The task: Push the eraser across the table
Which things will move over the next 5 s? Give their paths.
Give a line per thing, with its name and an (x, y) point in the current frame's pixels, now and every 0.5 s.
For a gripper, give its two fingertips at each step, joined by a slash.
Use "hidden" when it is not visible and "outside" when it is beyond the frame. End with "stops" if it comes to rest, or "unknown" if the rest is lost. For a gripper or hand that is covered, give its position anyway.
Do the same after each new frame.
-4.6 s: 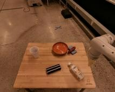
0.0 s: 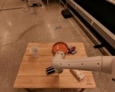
black eraser with white stripes: (54, 69) (54, 69) (54, 69) (54, 68) (55, 68) (55, 68) (54, 69) (53, 69) (50, 70) (49, 70) (48, 71)
robot's right gripper: (58, 73)/(57, 72) (58, 72)/(58, 71) (61, 69)/(60, 68) (62, 67)/(61, 66) (63, 66)/(62, 65) (64, 64)/(63, 63) (62, 65)/(62, 64) (61, 66)/(60, 65) (58, 67)/(58, 67) (57, 69)/(56, 68) (56, 70)/(56, 69)

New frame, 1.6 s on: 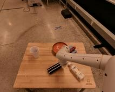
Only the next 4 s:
black eraser with white stripes: (54, 68) (55, 68) (55, 68) (54, 69) (52, 69) (50, 70) (49, 71) (48, 71) (47, 71)
robot's right gripper: (62, 67)/(62, 66) (63, 65)/(62, 64) (64, 64)/(63, 63) (62, 65)/(61, 64) (60, 66)/(59, 65) (58, 68)/(57, 67) (57, 69)/(56, 68) (56, 70)/(56, 69) (55, 71)/(55, 70)

